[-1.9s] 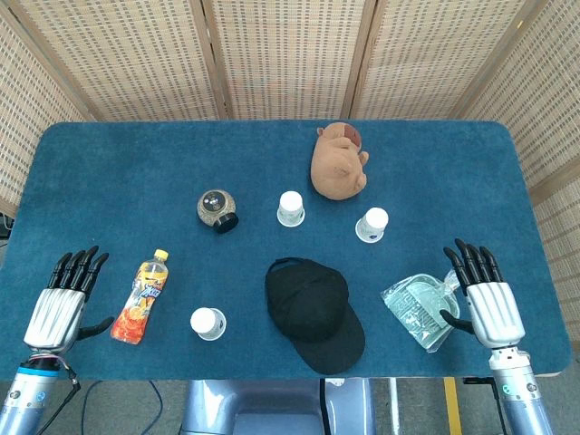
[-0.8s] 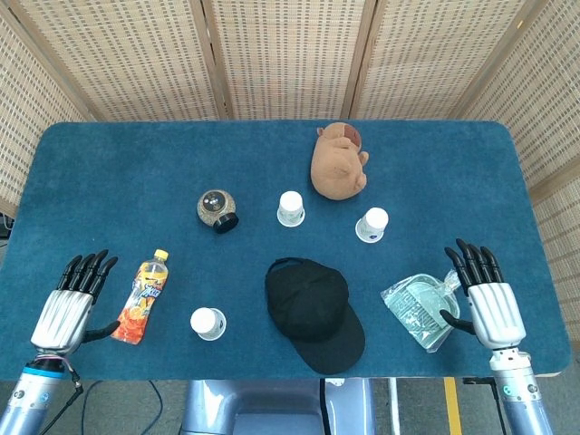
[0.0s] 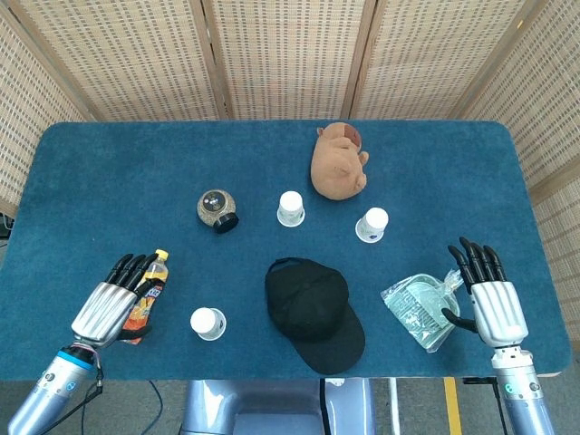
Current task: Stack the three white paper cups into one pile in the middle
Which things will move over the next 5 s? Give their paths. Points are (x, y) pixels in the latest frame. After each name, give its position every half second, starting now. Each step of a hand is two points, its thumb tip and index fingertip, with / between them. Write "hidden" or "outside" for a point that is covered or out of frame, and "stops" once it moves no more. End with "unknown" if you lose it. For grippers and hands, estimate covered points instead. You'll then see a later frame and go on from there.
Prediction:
white paper cup: (208, 324) (208, 324) (208, 324) (211, 315) (218, 277) (244, 235) (275, 212) (292, 199) (291, 205) stops
left robot hand: (150, 328)/(158, 255) (174, 334)/(192, 293) (192, 338)/(212, 300) (195, 330)/(212, 296) (202, 294)/(217, 258) (229, 251)/(243, 216) (261, 227)/(274, 193) (281, 214)/(292, 181) (280, 217)/(295, 169) (218, 243)/(231, 188) (139, 298)/(145, 242)
right robot hand: (442, 309)/(449, 246) (447, 306)/(456, 243) (448, 305)/(458, 241) (450, 304)/(461, 239) (454, 300)/(467, 236) (456, 297)/(469, 235) (462, 294)/(476, 232) (468, 289)/(484, 227) (469, 289)/(487, 227) (459, 291)/(474, 229) (452, 275)/(464, 219)

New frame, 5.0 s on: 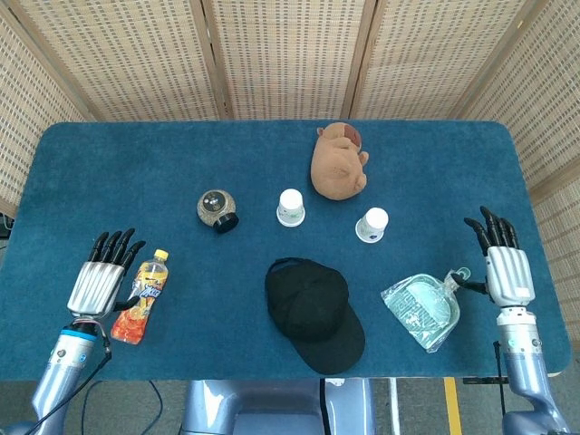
white paper cup: (372, 226) (372, 226) (372, 226) (372, 226) (372, 225) (375, 223) (366, 214) (339, 202) (317, 202) (306, 200) (298, 200)
left robot hand: (139, 298)/(145, 242) (135, 298)/(139, 242) stops
right robot hand: (452, 275)/(464, 219) (404, 250)/(401, 204) (372, 238)/(364, 198) (384, 237)/(378, 199) (383, 236)/(378, 202) (386, 233)/(384, 201) (379, 226)/(379, 194) (353, 215)/(352, 183) (330, 215)/(327, 183) (319, 212)/(316, 181) (310, 211)/(306, 181)

